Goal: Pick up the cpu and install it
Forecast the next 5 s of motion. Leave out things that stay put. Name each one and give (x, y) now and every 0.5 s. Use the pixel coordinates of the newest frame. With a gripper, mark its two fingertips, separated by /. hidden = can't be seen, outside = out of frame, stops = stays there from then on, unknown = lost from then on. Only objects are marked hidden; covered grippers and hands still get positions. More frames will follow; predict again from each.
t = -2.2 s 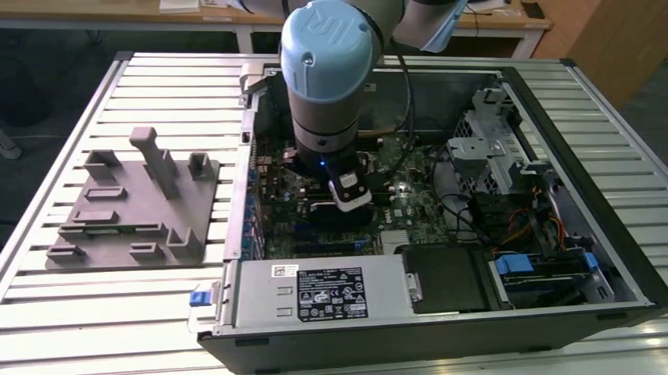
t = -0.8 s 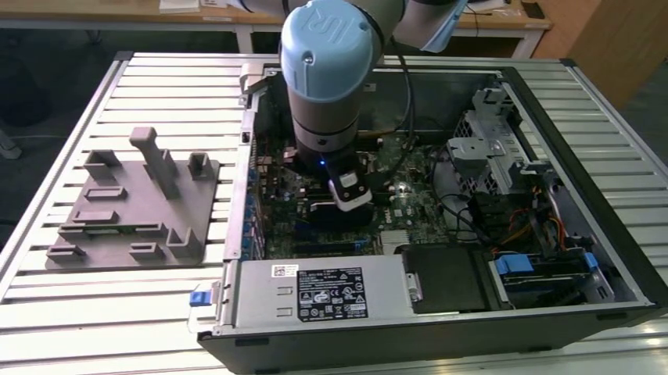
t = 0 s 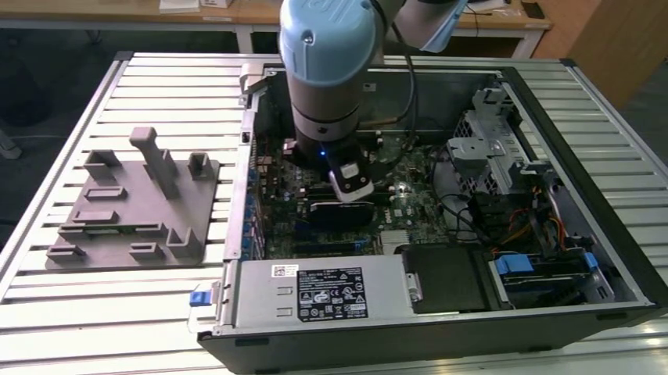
gripper: (326, 182)/(326, 182) (327, 178)/(326, 178) (327, 180)/(327, 180) (330, 180)/(330, 180) (335, 177)/(334, 177) (339, 176)/(339, 176) (343, 174)/(342, 174) (346, 173)/(346, 173) (350, 173)/(349, 173) stops

